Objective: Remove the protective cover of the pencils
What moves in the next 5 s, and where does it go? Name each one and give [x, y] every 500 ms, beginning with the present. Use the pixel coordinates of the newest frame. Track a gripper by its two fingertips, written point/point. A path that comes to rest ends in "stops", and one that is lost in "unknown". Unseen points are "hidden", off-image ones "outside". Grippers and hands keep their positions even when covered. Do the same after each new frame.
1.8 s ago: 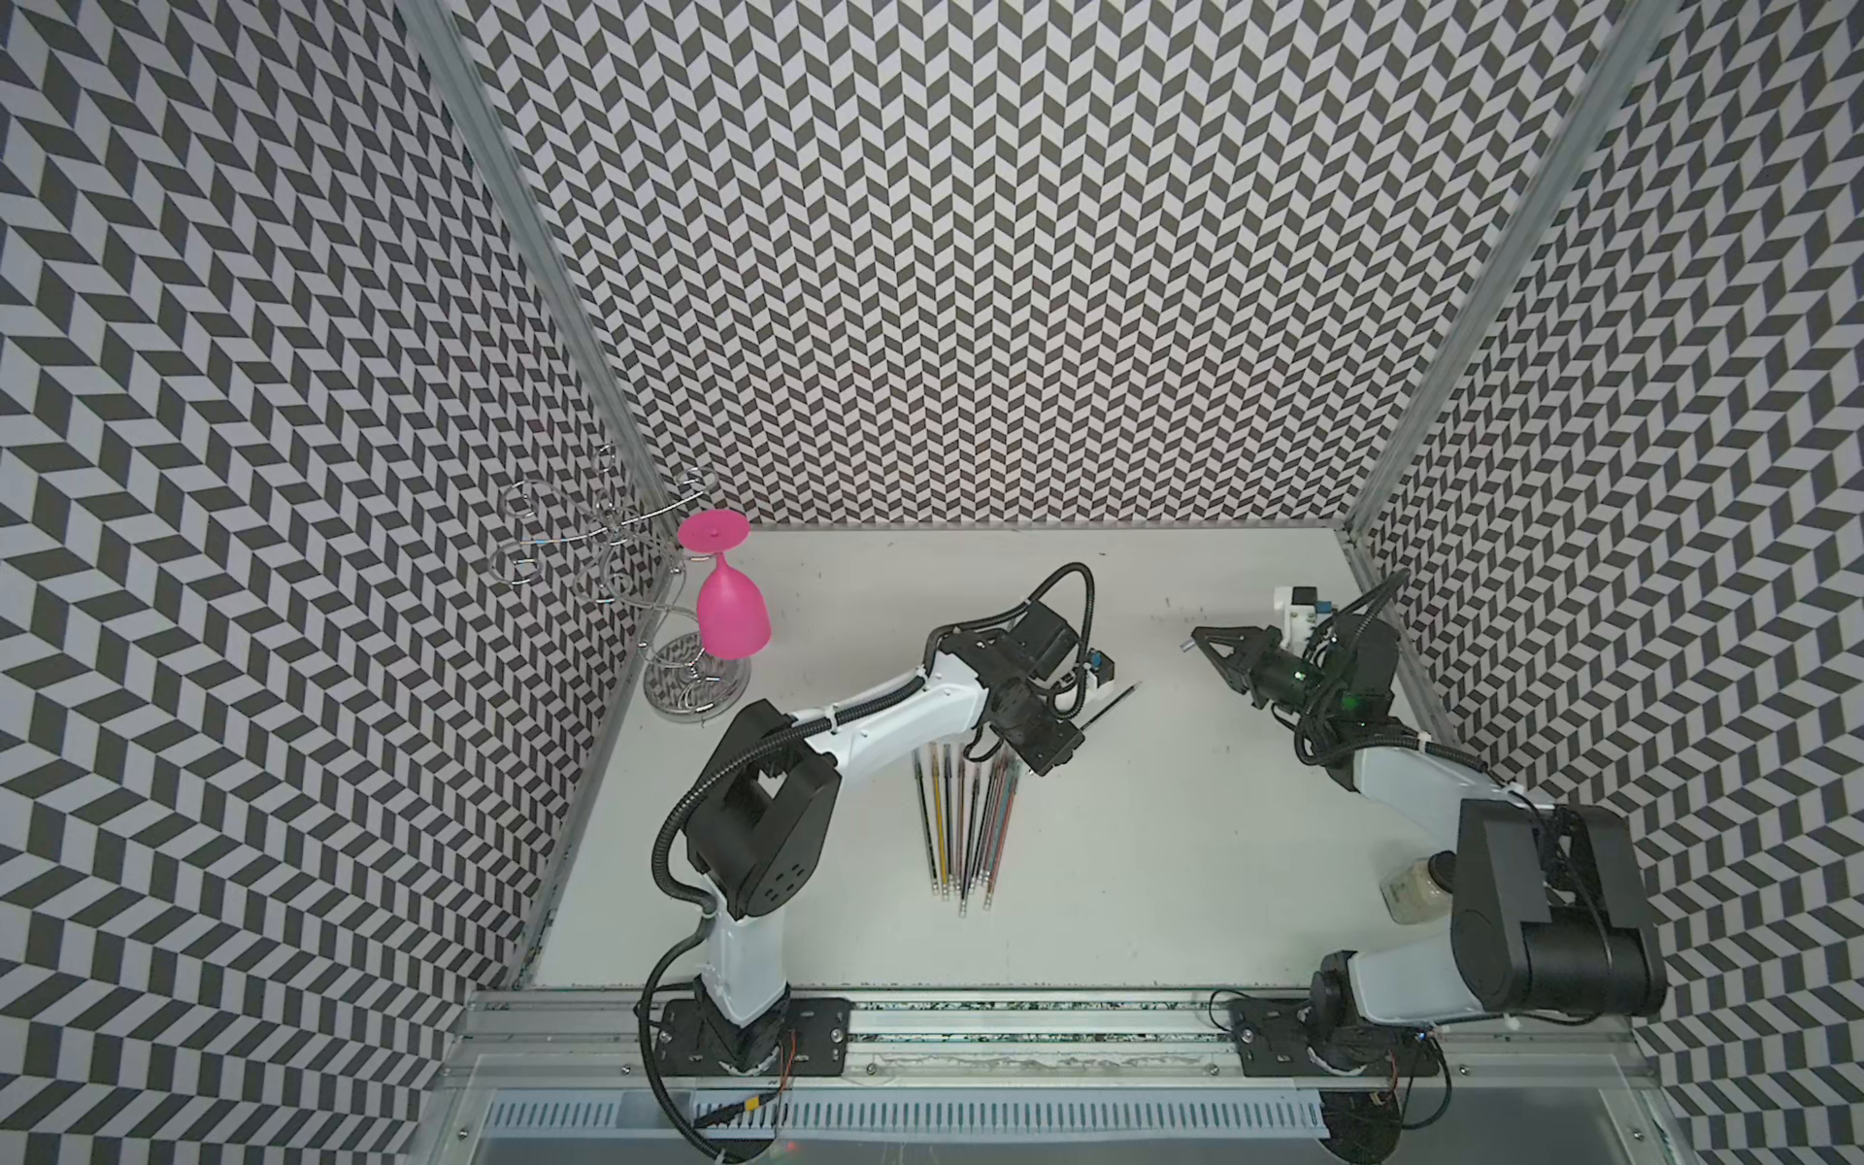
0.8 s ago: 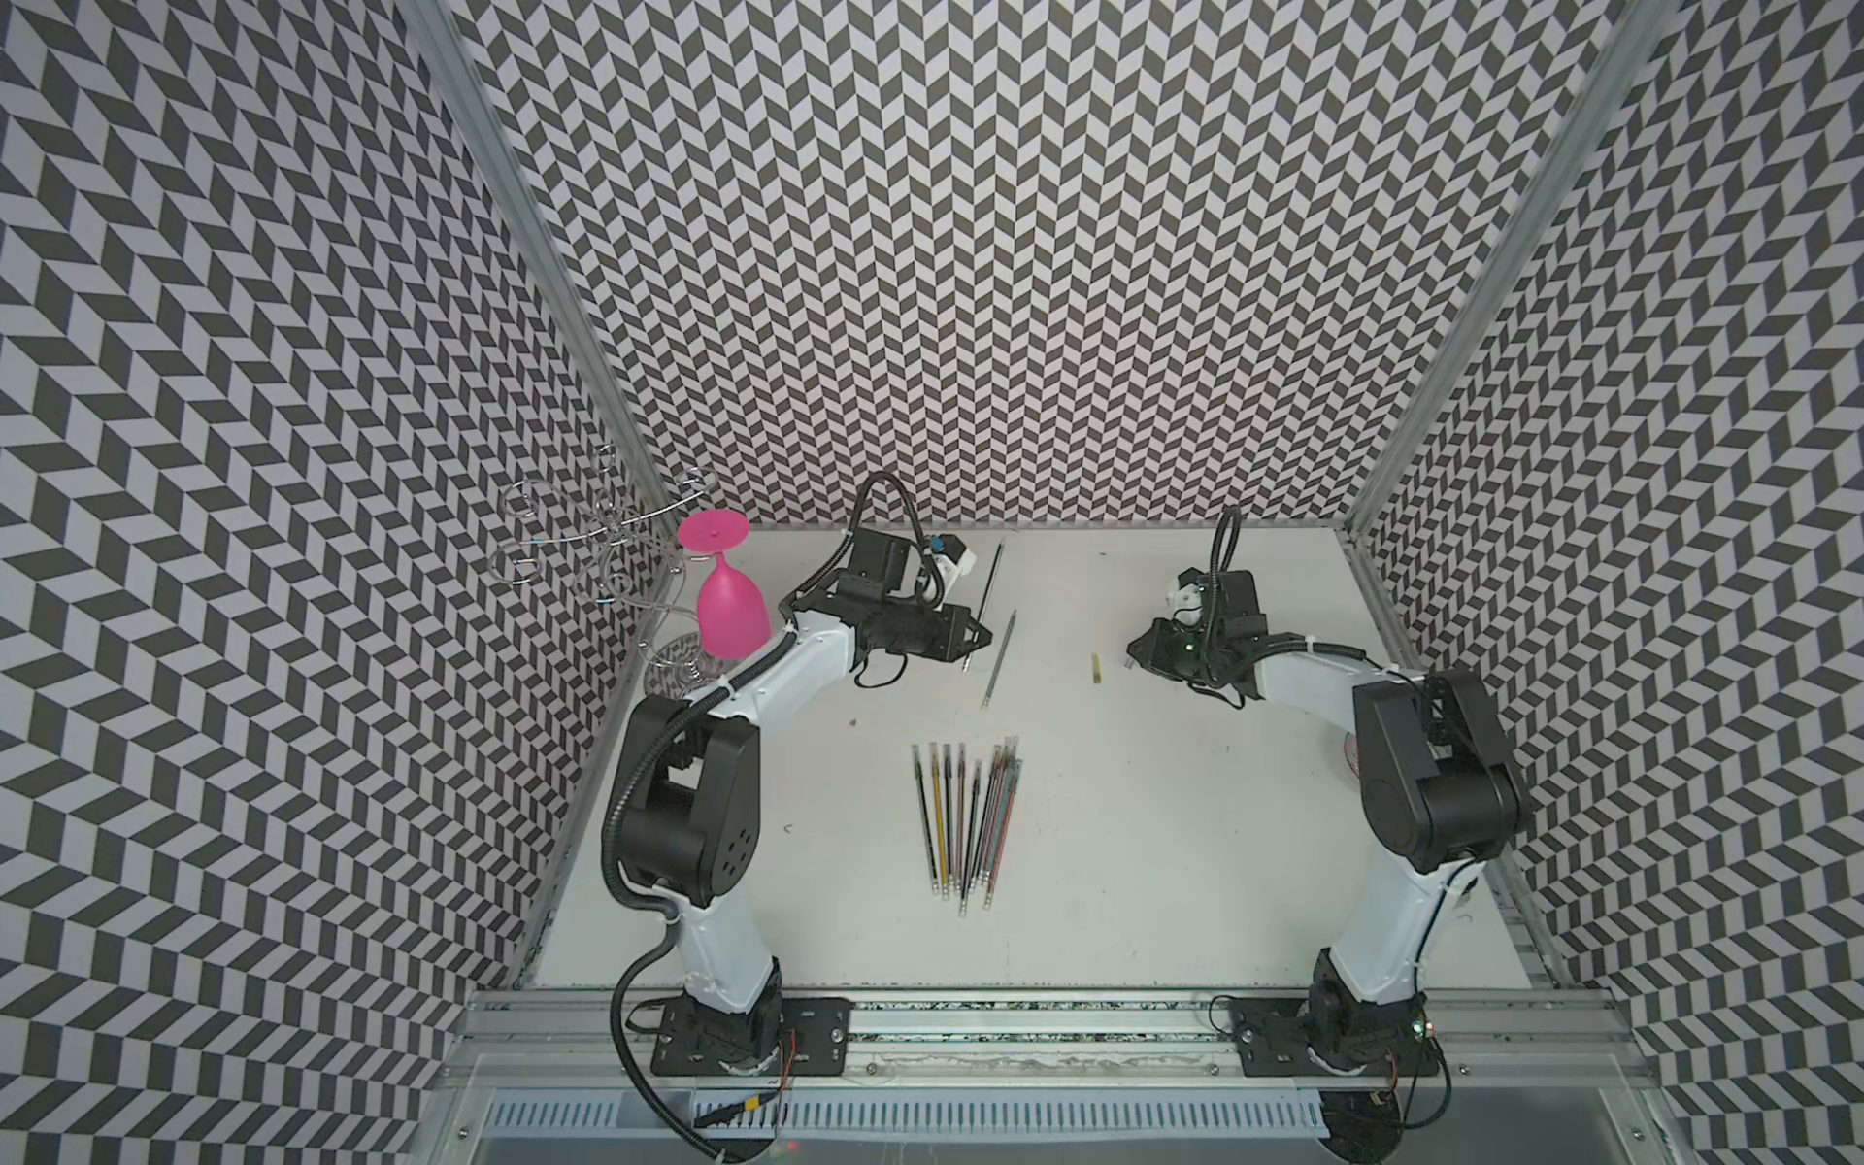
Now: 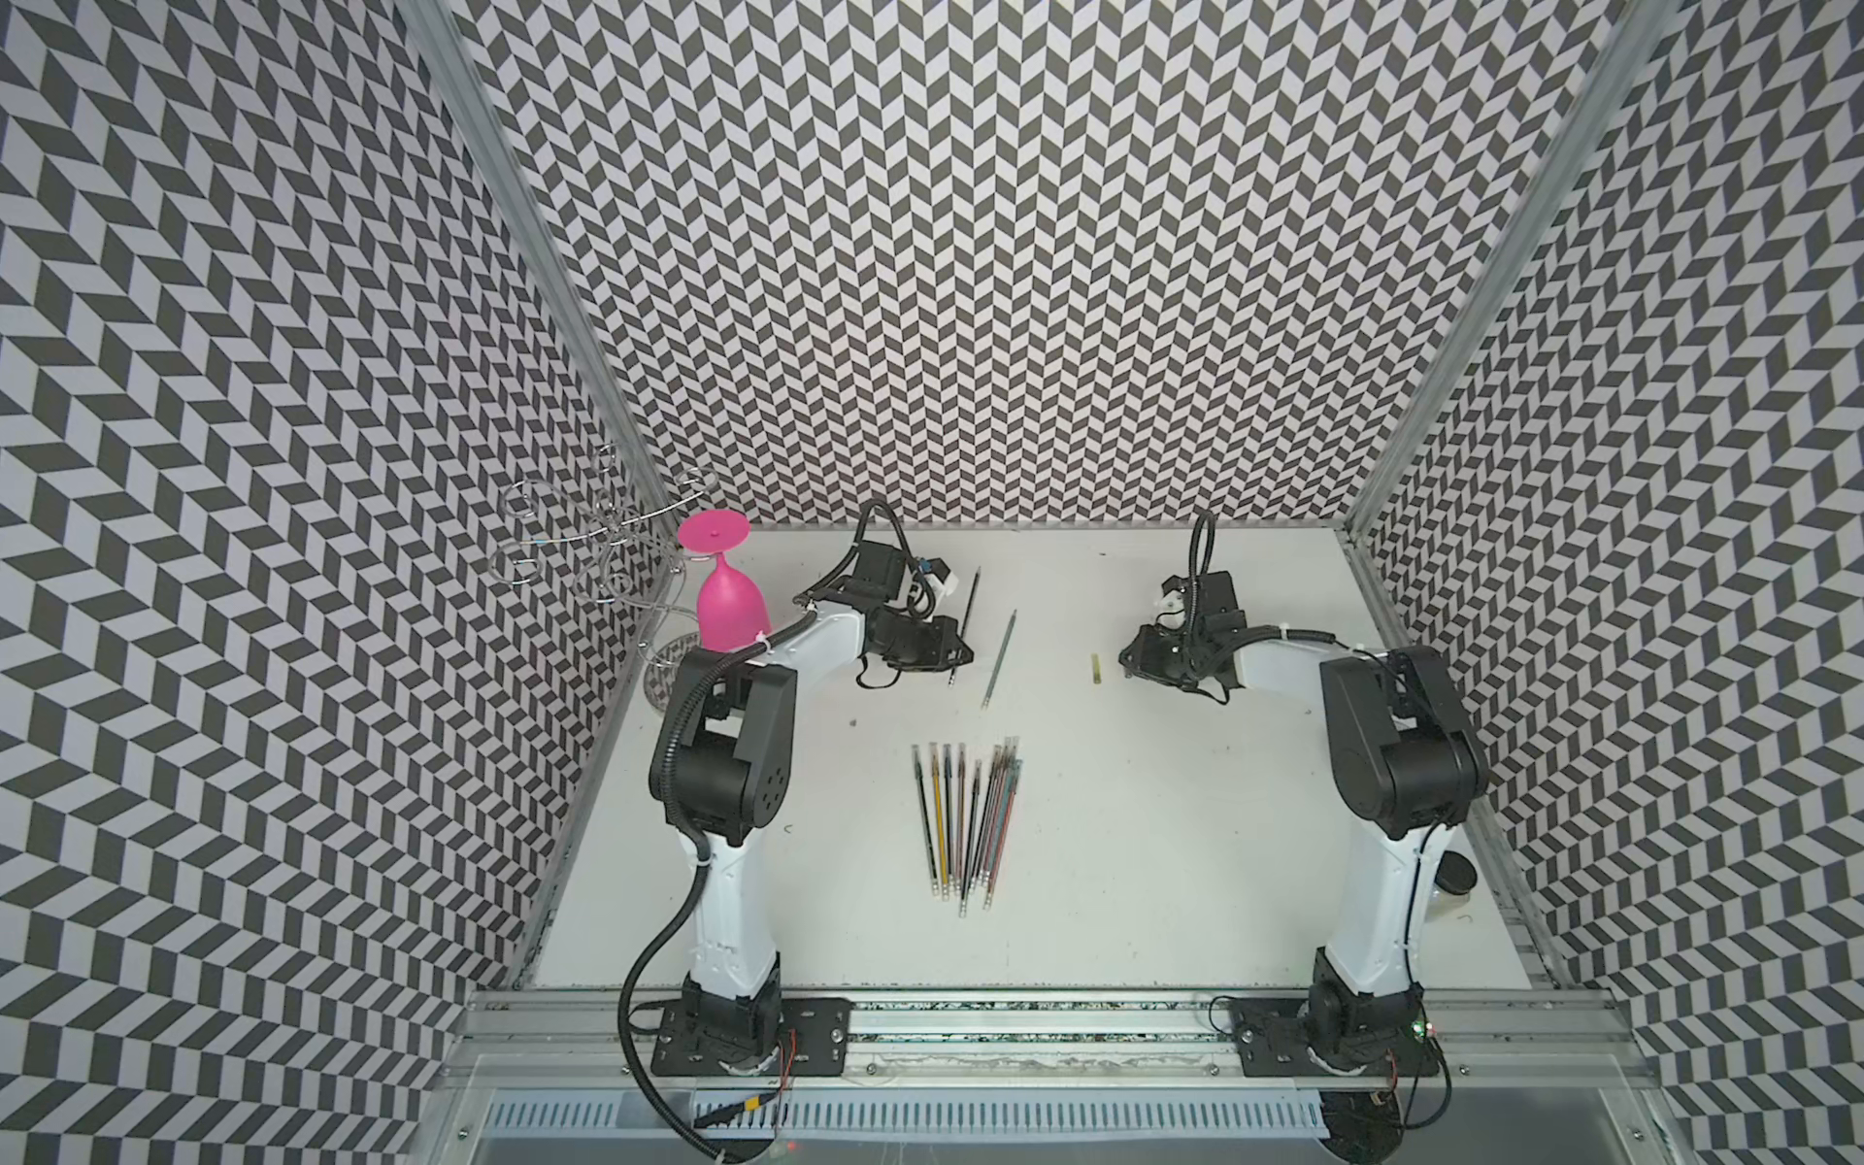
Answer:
dark blue pencil: [964, 626] [964, 626] [969, 650] [987, 670] stops
robot's left gripper: [969, 657]/[972, 657] [969, 657]/[972, 657] [968, 678]/[972, 678] [970, 687]/[979, 688] [981, 685]/[987, 685] [986, 599]/[992, 601] stops
robot's right gripper: [1119, 657]/[1130, 661] [1107, 662]/[1117, 666] [1119, 657]/[1132, 662] [1131, 650]/[1144, 654] [1107, 659]/[1120, 662] [1039, 757]/[1059, 758] [1022, 759]/[1045, 761] [1007, 767]/[1030, 767] stops

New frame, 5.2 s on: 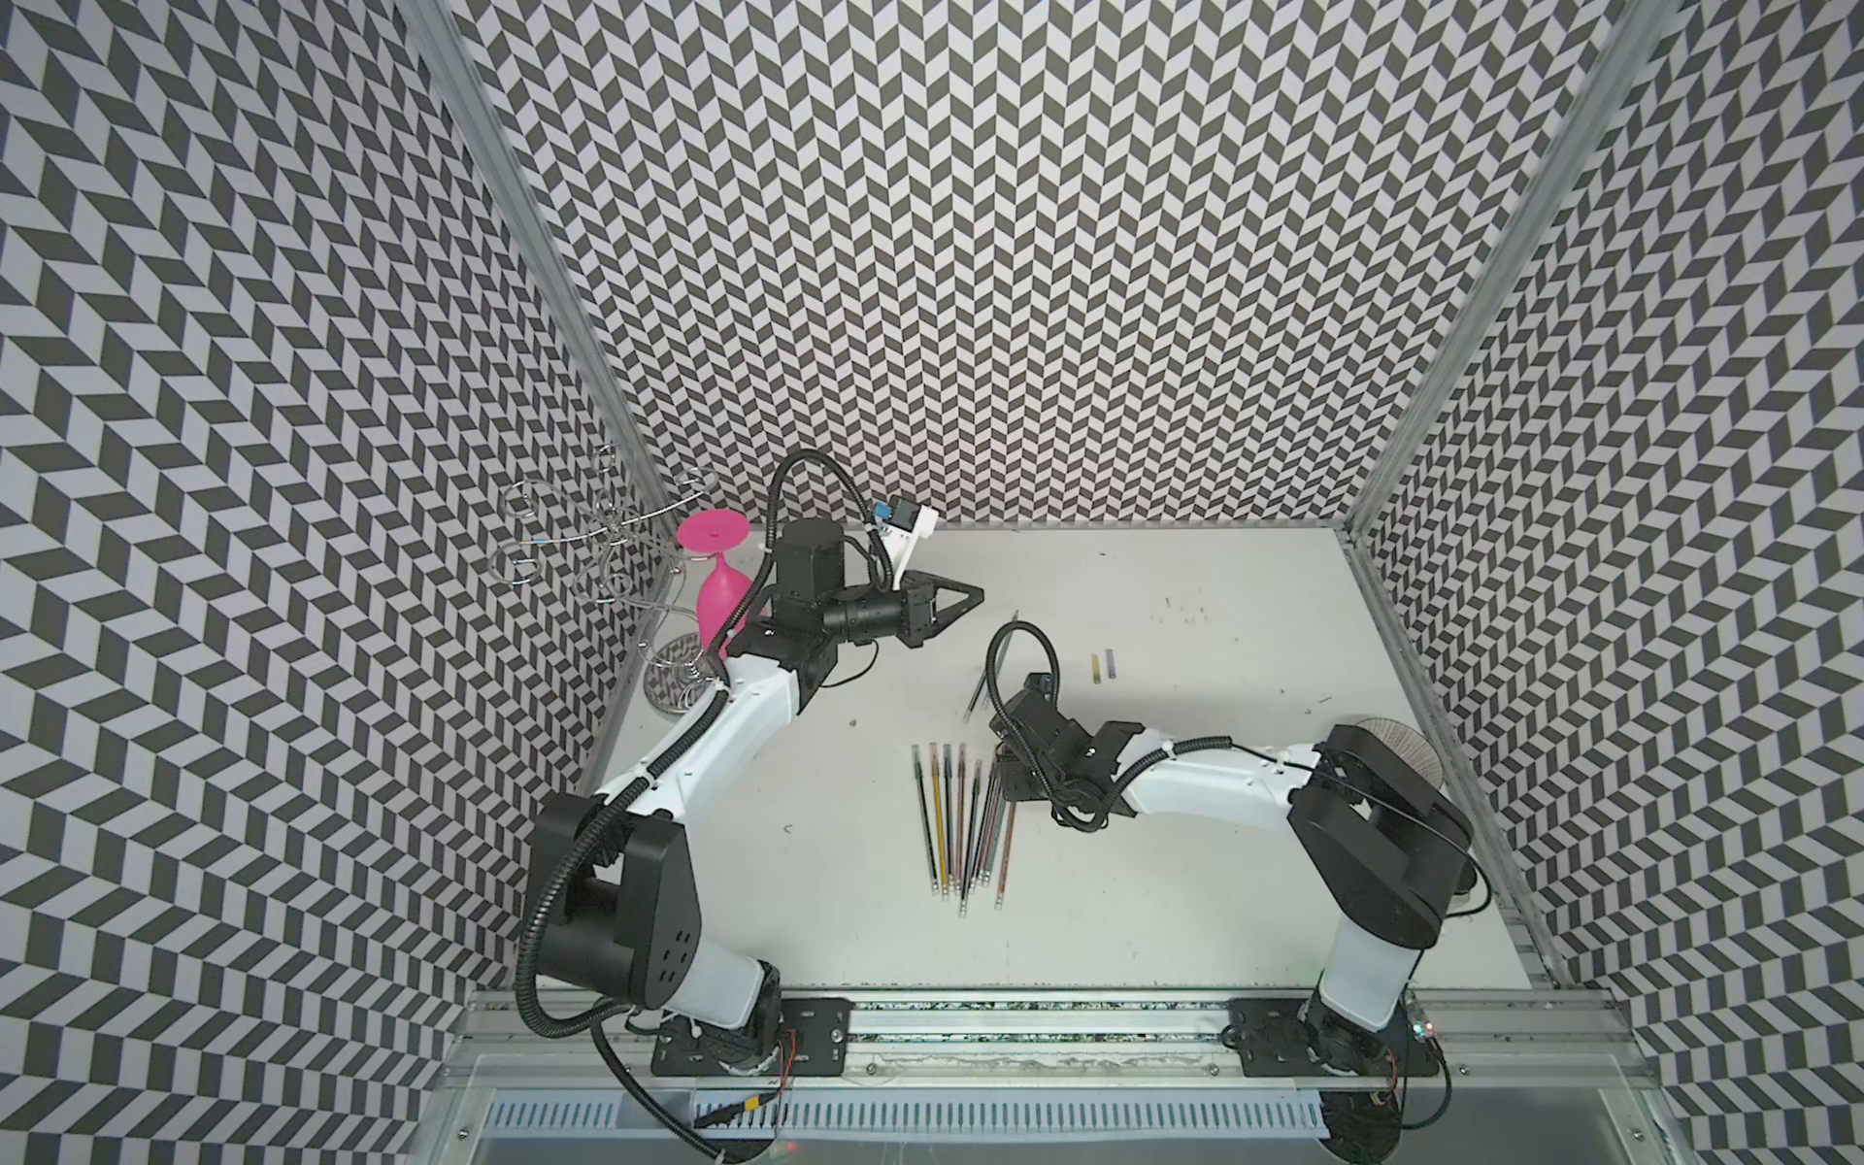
red pencil: [1008, 833] [1008, 830] [1008, 828] [1025, 832] [1067, 797] [1118, 724] [1133, 685] [1124, 673] [1075, 655] [1075, 702] [1078, 702]
pinkish translucent pencil cap: hidden hidden hidden hidden hidden [1129, 655] [1156, 609] [1159, 600] [1113, 603] [1118, 652] [1121, 651]
robot's left gripper: [981, 593]/[983, 594] [982, 594]/[983, 594] [982, 594]/[982, 594] [982, 594]/[983, 594] [985, 596]/[988, 597] [1052, 640]/[1061, 650] [1124, 708]/[1130, 725] [1124, 725]/[1126, 727] [1057, 705]/[1060, 708] [1066, 727]/[1068, 730] [1067, 728]/[1069, 731]
robot's right gripper: [1010, 768]/[1032, 767] [1019, 770]/[1039, 770] [1018, 768]/[1037, 768] [1026, 772]/[1035, 772] [1046, 750]/[1053, 750] [1138, 638]/[1143, 638] [1152, 613]/[1155, 613] [1160, 607]/[1170, 608] [1134, 611]/[1157, 613] [1105, 649]/[1119, 652] [1121, 640]/[1127, 643]

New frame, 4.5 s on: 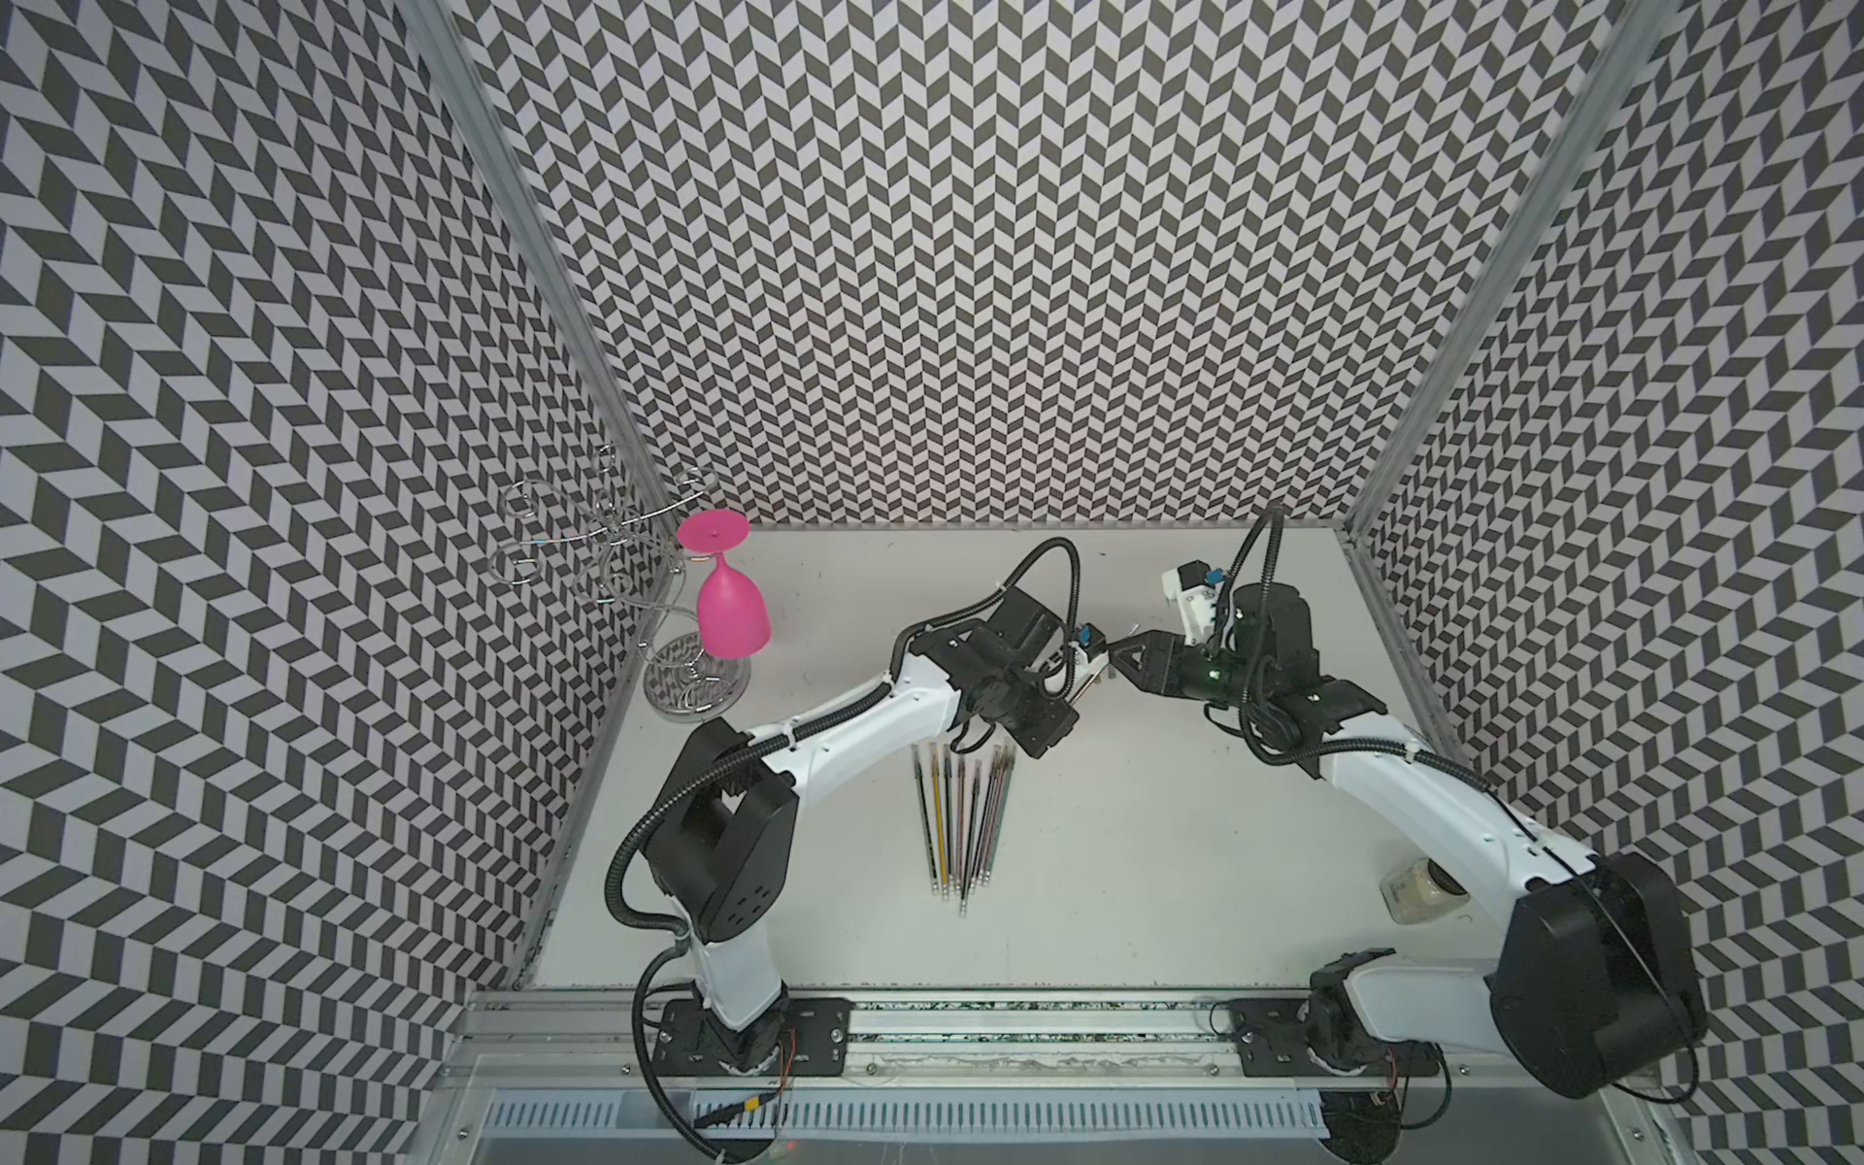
red pencil: [1075, 702] [1078, 702] [1081, 702] [1095, 690] [1079, 682] [1009, 630] [970, 647] [982, 667] stops
pinkish translucent pencil cap: [1118, 652] [1121, 651] [1124, 649] [1139, 638] [1178, 594] [1167, 615] [1133, 658] [1130, 670] [1127, 661] [1117, 668] [1106, 665]
robot's left gripper: [1066, 727]/[1068, 730] [1067, 728]/[1069, 731] [1069, 730]/[1072, 733] [1083, 719]/[1085, 722] [1074, 734]/[1076, 737] [988, 665]/[992, 666] [963, 690]/[967, 691] [963, 692]/[972, 695] [968, 693]/[976, 696] [987, 671]/[994, 674] [990, 672]/[997, 675]
robot's right gripper: [1105, 649]/[1119, 652] [1121, 640]/[1127, 643] [1128, 642]/[1130, 643] [1143, 631]/[1146, 633] [1187, 572]/[1190, 575] [1175, 626]/[1179, 629] [1139, 660]/[1144, 662] [1135, 669]/[1140, 671] [1133, 660]/[1138, 661] [1125, 665]/[1134, 668] [1118, 663]/[1130, 667]

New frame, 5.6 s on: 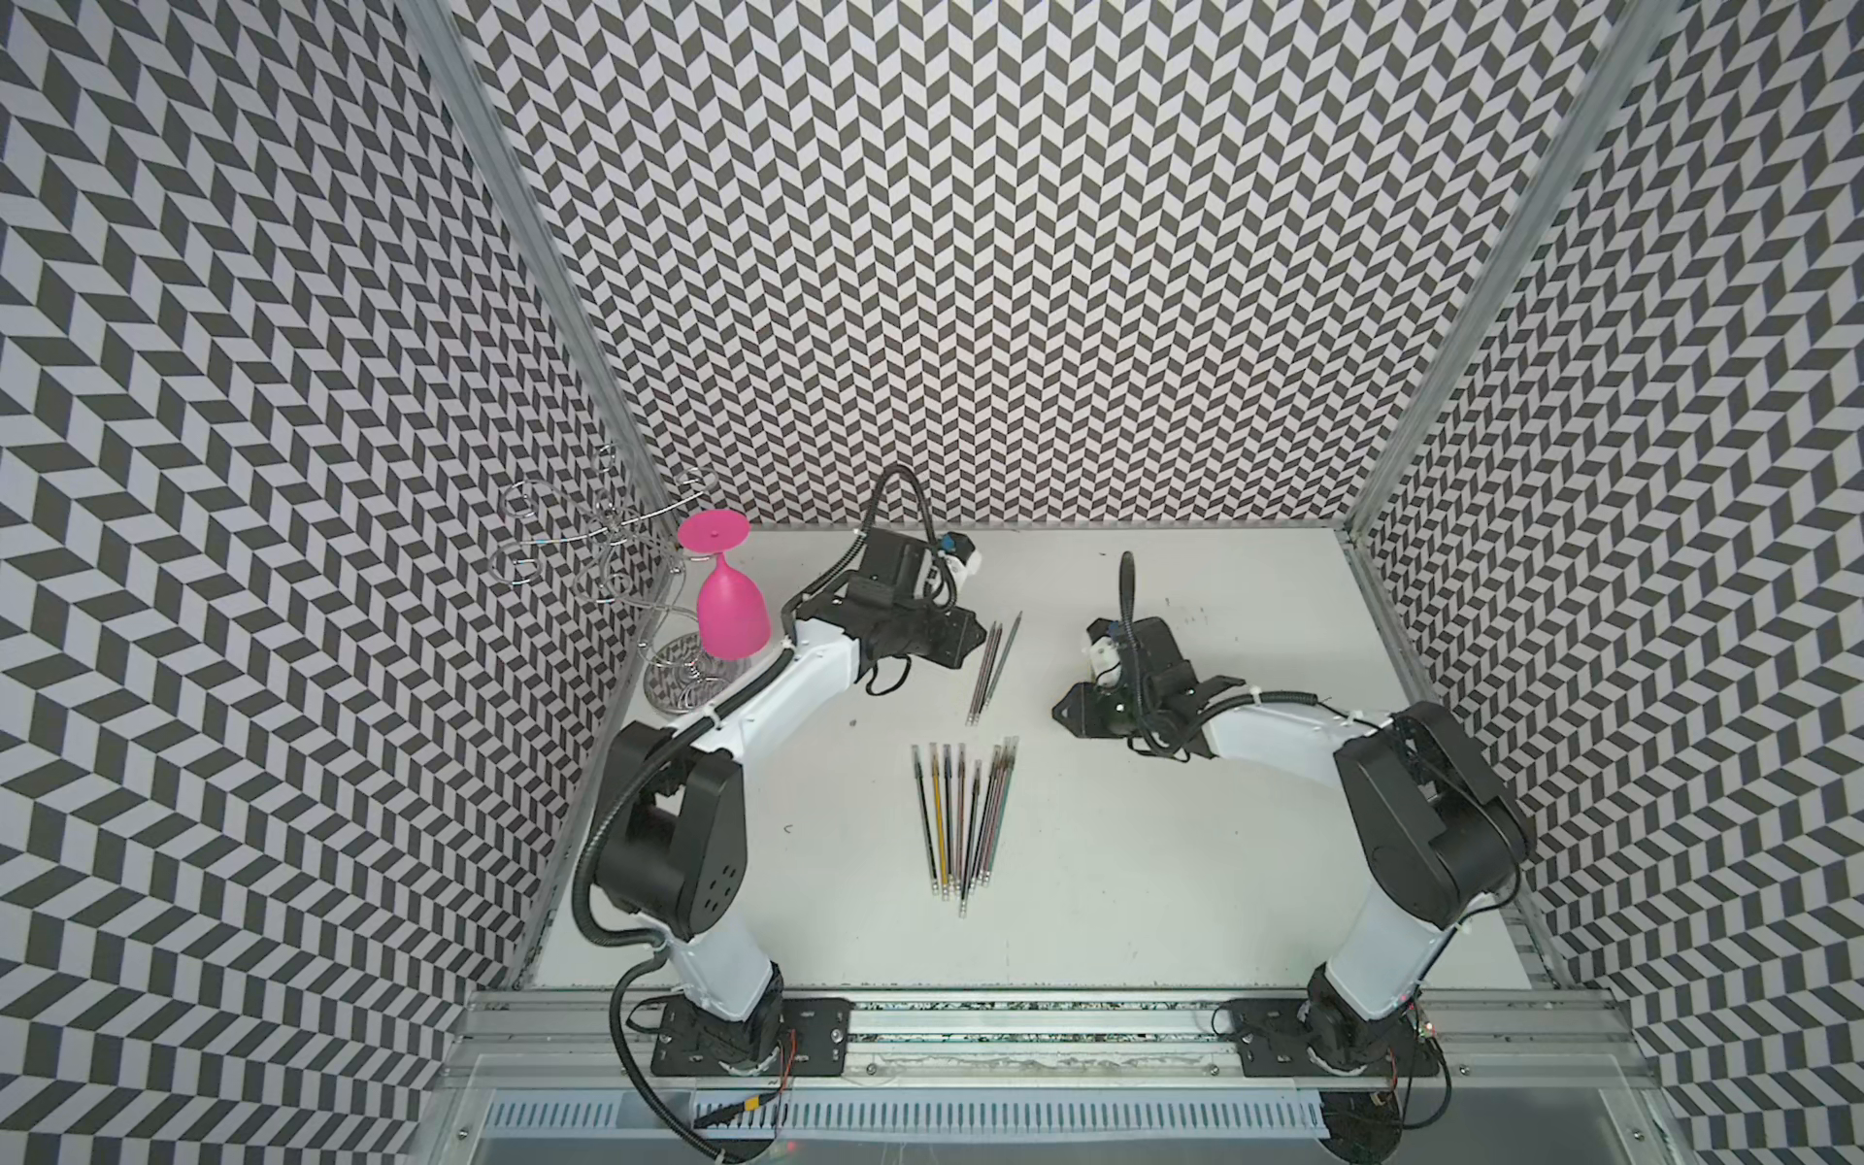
teal pencil: [999, 813] [999, 813] [999, 813] [999, 813] [997, 813] [993, 813] [999, 813] [1022, 815] [1045, 798] [1068, 780] [1095, 759]
robot's left gripper: [976, 632]/[983, 635] [957, 604]/[964, 606] [959, 604]/[966, 605] [959, 604]/[966, 605] [959, 605]/[966, 607] [959, 605]/[966, 607] [959, 606]/[966, 607] [960, 606]/[966, 607] [960, 606]/[966, 607] [960, 606]/[967, 607] [1037, 648]/[1049, 654]
robot's right gripper: [1055, 711]/[1069, 712] [1010, 738]/[1030, 738] [1015, 738]/[1033, 738] [1012, 744]/[1031, 743] [1005, 748]/[1024, 748] [994, 754]/[1013, 752] [988, 745]/[1007, 743] [1004, 747]/[1021, 745] [1017, 746]/[1032, 745] [1029, 747]/[1033, 747] [1105, 669]/[1110, 670]

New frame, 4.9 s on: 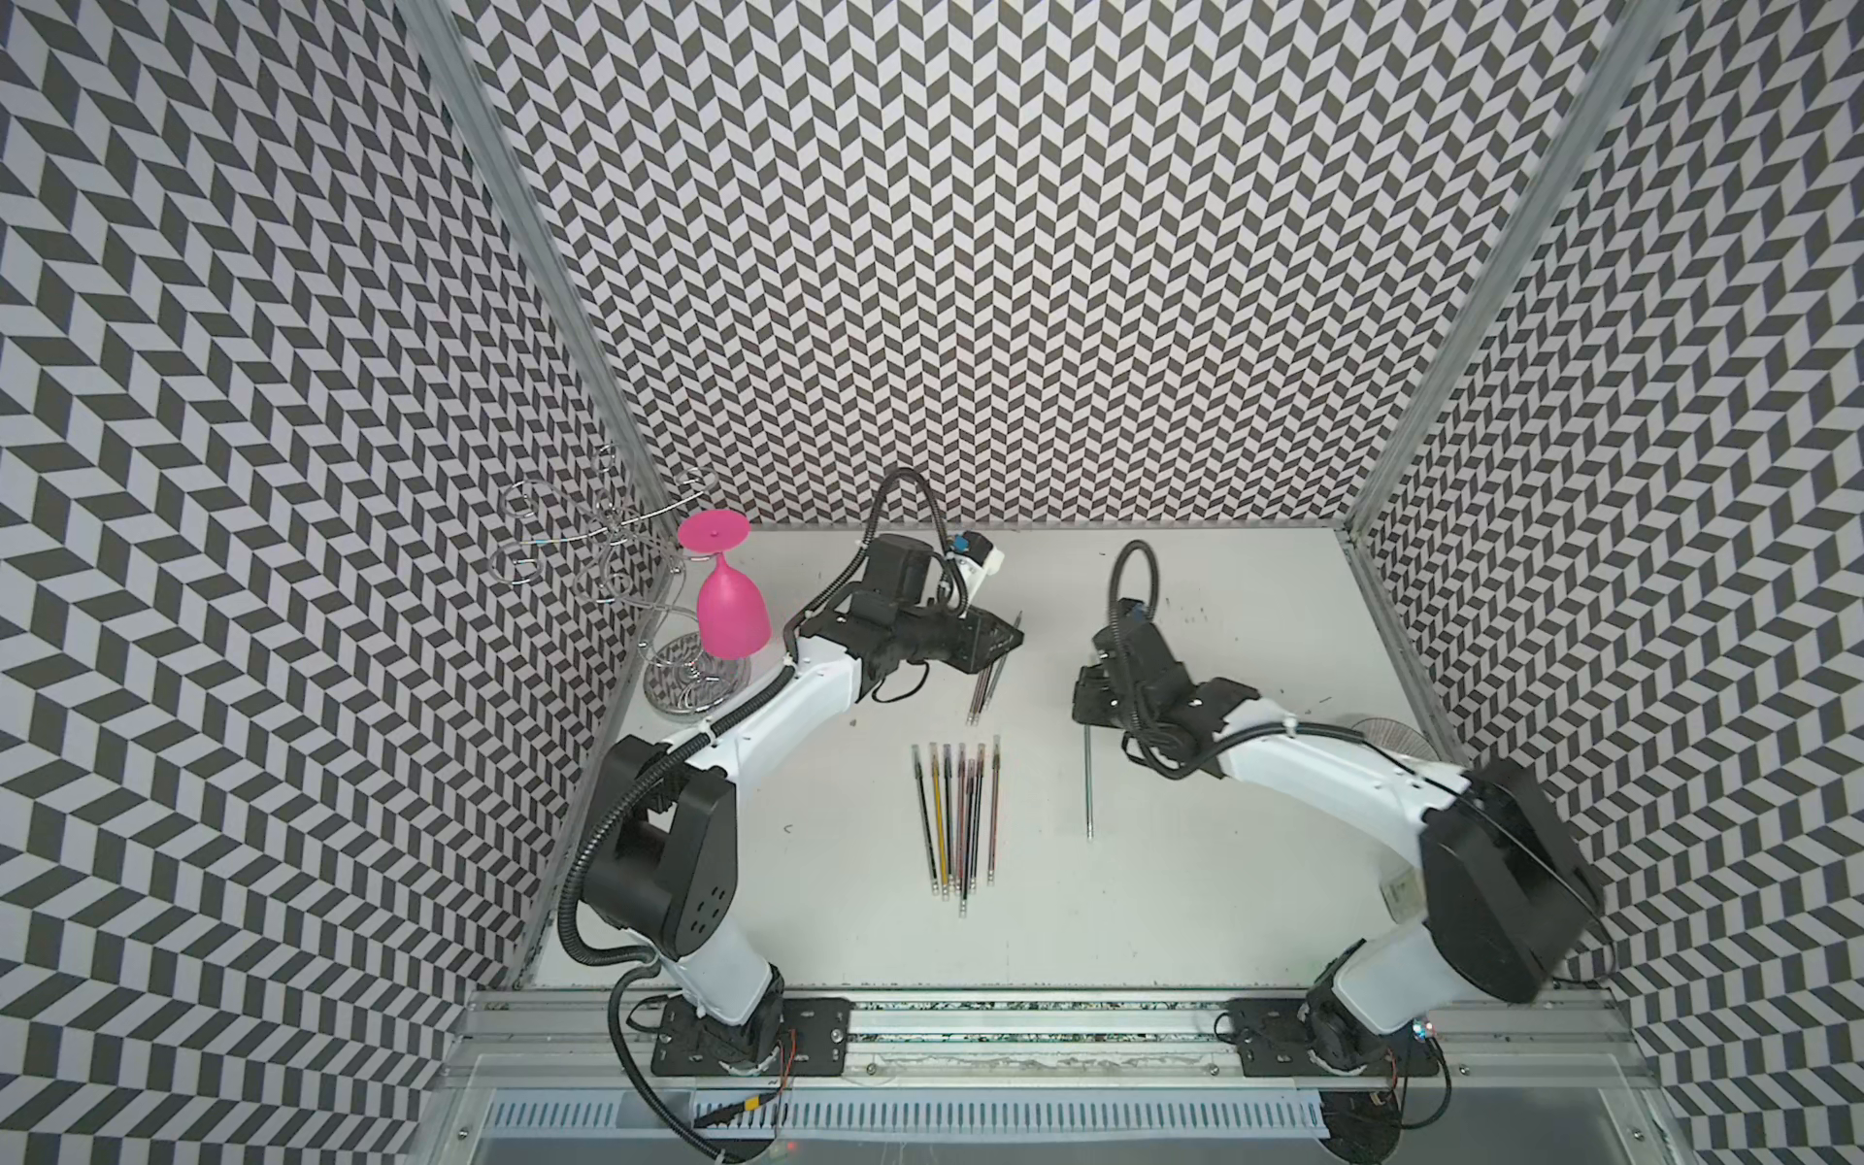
teal pencil: [1086, 766] [1121, 729] [1108, 687] [1068, 657] [1078, 750] [1069, 769] stops
clear pencil cap: hidden [1139, 663] [1143, 624] [1107, 607] [1136, 732] [1130, 757] stops
robot's left gripper: [1011, 632]/[1023, 637] [1101, 699]/[1114, 712] [1118, 726]/[1120, 728] [1058, 682]/[1061, 685] [1062, 776]/[1062, 780] [1031, 784]/[1031, 787] stops
robot's right gripper: [1084, 686]/[1089, 687] [1145, 645]/[1148, 646] [1157, 625]/[1160, 626] [1173, 628]/[1198, 641] [1134, 749]/[1157, 757] [1148, 733]/[1165, 736] [1127, 758]/[1137, 759] [1134, 750]/[1146, 752] [1120, 758]/[1126, 760] stops

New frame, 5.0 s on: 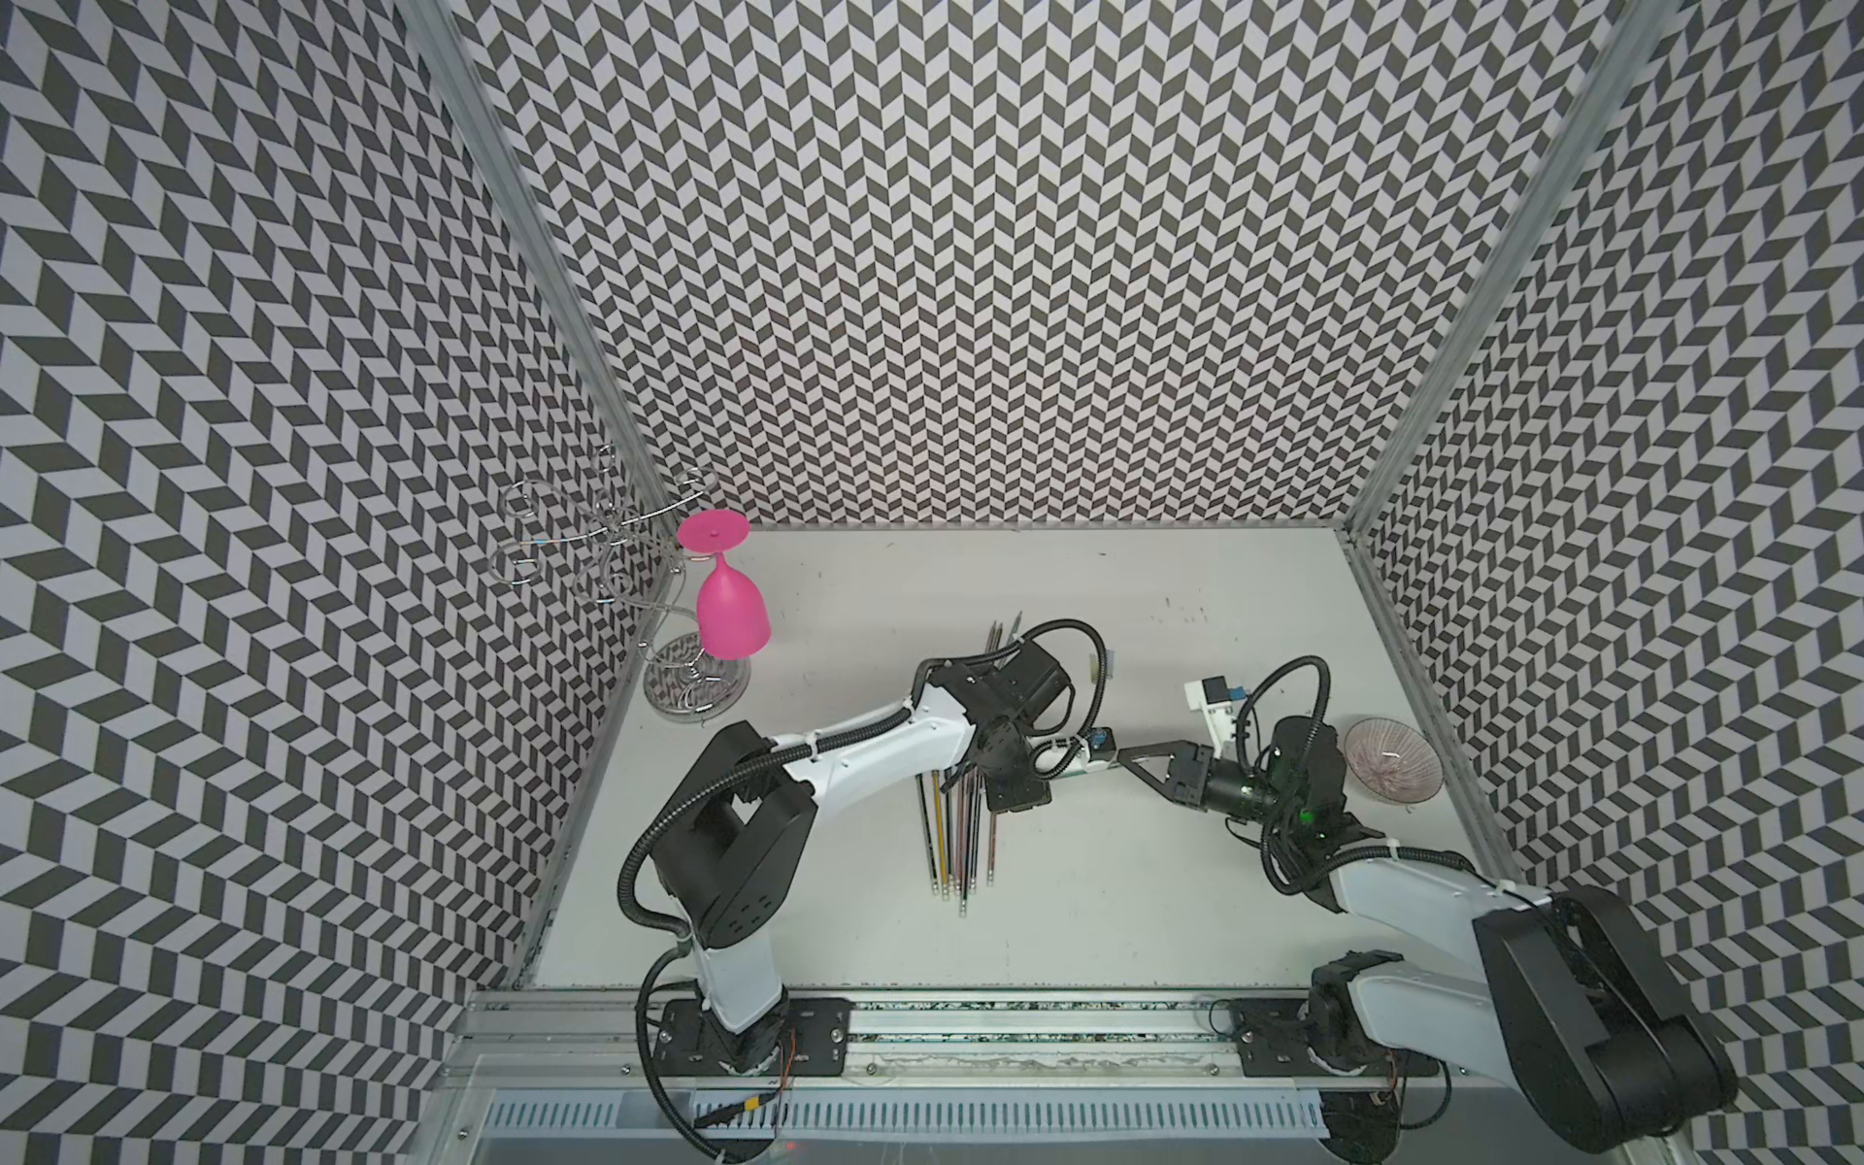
teal pencil: [1066, 775] [1066, 775] [1062, 769] [1040, 729] [979, 617] [964, 652] [964, 656] [964, 658] [955, 655] [976, 676] [976, 676]
clear pencil cap: [1124, 760] [1124, 760] [1161, 734] [1188, 719] stops
robot's left gripper: [1036, 791]/[1037, 794] [1036, 791]/[1037, 794] [1053, 779]/[1054, 783] [1036, 774]/[1037, 777] [983, 653]/[985, 653] [971, 680]/[973, 681] [966, 679]/[973, 680] [965, 675]/[968, 676] [957, 667]/[960, 668] stops
robot's right gripper: [1117, 756]/[1120, 758] [1115, 757]/[1117, 758] [1141, 740]/[1142, 742] [1198, 713]/[1199, 715] [1201, 727]/[1203, 729] [1200, 729]/[1203, 731] [1200, 729]/[1203, 731] [1200, 729]/[1203, 731] [1200, 729]/[1203, 731] [1202, 731]/[1205, 733] [1158, 723]/[1161, 725]

